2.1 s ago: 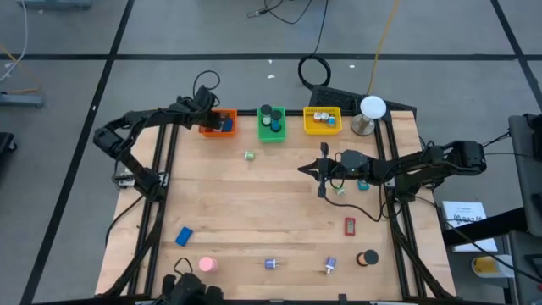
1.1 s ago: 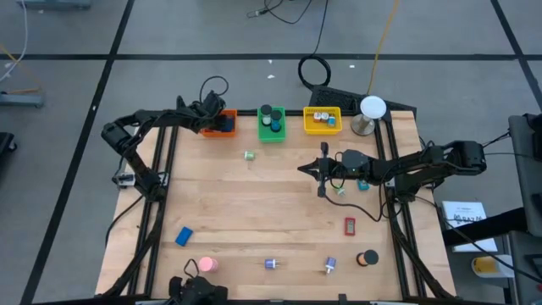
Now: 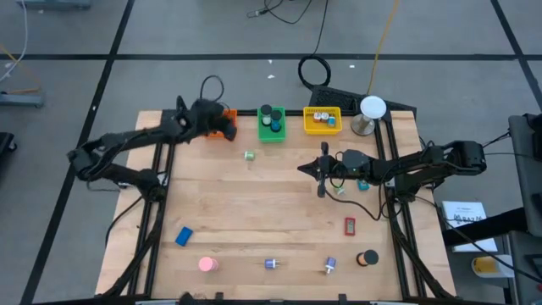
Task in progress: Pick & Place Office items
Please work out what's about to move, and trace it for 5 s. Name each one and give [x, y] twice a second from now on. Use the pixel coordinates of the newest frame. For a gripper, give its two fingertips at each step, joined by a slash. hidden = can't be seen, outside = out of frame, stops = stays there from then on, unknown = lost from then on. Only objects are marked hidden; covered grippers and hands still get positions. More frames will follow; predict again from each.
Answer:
robot's left gripper: [229, 118]/[234, 121] [247, 159]/[247, 160] [249, 166]/[249, 167] stops
robot's right gripper: [297, 168]/[297, 167] [300, 171]/[300, 171] [324, 187]/[324, 187] [347, 203]/[351, 201] [340, 212]/[349, 206] [332, 247]/[331, 239] [338, 265]/[331, 253] [336, 269]/[323, 259] [334, 272]/[322, 262] [329, 272]/[324, 264] [313, 237]/[311, 230]

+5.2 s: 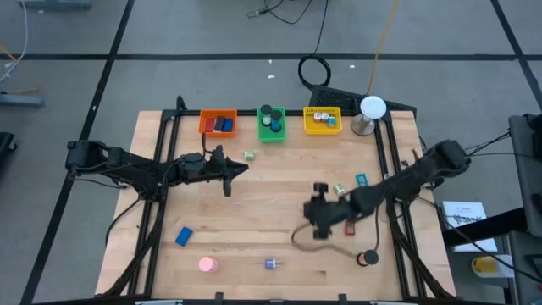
robot's right gripper: [302, 215]/[302, 208] [284, 173]/[286, 167] [280, 172]/[282, 166] [280, 174]/[284, 166] [283, 170]/[290, 157] [294, 152]/[296, 149] [291, 168]/[293, 161] [284, 174]/[286, 161] [284, 176]/[285, 166] [284, 174]/[286, 168] [313, 133]/[317, 128]

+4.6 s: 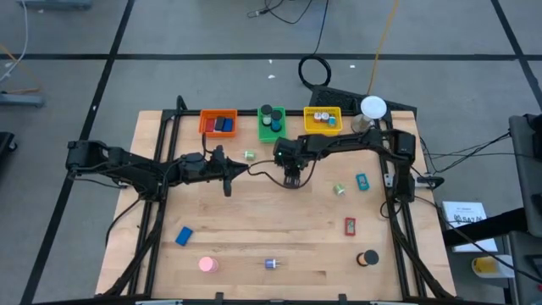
robot's right gripper: [287, 172]/[288, 166] [320, 126]/[325, 122] [327, 120]/[330, 115] [328, 125]/[330, 120] [329, 128]/[331, 123] [330, 127]/[332, 122] [329, 127]/[332, 121] [330, 126]/[334, 121] [329, 126]/[334, 121] [332, 122]/[337, 117] [321, 121]/[325, 117]

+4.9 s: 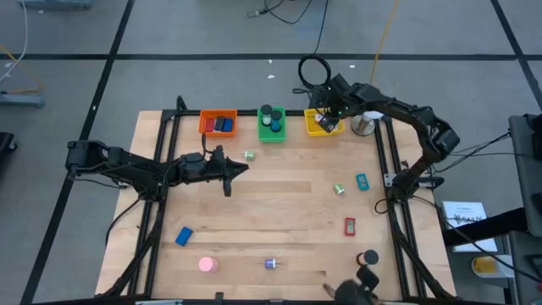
teal rectangular eraser: [362, 181] [362, 181] [362, 181] hidden hidden [362, 181] [362, 181] [334, 175] [306, 169] hidden hidden
robot's left gripper: [249, 166]/[249, 168] [249, 166]/[249, 168] [249, 166]/[249, 168] [249, 163]/[249, 164] [250, 166]/[250, 166] [250, 167]/[250, 167] [250, 167]/[250, 167] [249, 164]/[249, 164] [246, 158]/[247, 158] [245, 154]/[245, 154] [244, 153]/[245, 154]
robot's right gripper: [326, 118]/[331, 113] [302, 144]/[302, 143] [309, 160]/[309, 159] [335, 174]/[335, 174] [359, 184]/[362, 183] [358, 175]/[368, 172] [357, 179]/[367, 177] [351, 175]/[357, 173] [299, 172]/[303, 167] [262, 194]/[262, 186] [263, 193]/[261, 180]

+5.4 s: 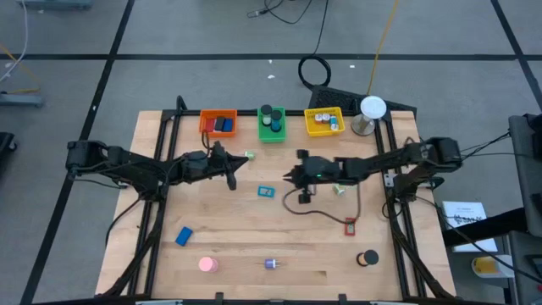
teal rectangular eraser: [266, 192] [266, 192] [266, 192] [266, 192] [266, 192] [259, 183] [232, 140] hidden hidden hidden [211, 122]
robot's left gripper: [249, 159]/[249, 159] [256, 175]/[257, 178] [266, 188]/[268, 200] [270, 185]/[271, 197] [266, 186]/[267, 198] [261, 181]/[262, 188] [229, 141]/[234, 147] [209, 118]/[215, 120] stops
robot's right gripper: [282, 177]/[282, 176] [295, 173]/[295, 172] stops

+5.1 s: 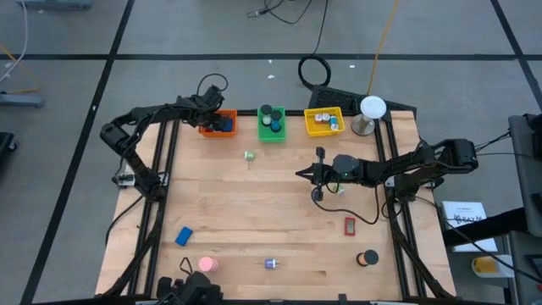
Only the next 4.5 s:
robot's left gripper: [205, 121]/[214, 122] [206, 114]/[215, 116] [251, 130]/[251, 131] [257, 150]/[257, 150] [262, 161]/[262, 161] [259, 155]/[259, 155] [243, 150]/[246, 153] [239, 149]/[244, 159] [242, 152]/[245, 161] [243, 153]/[245, 159]

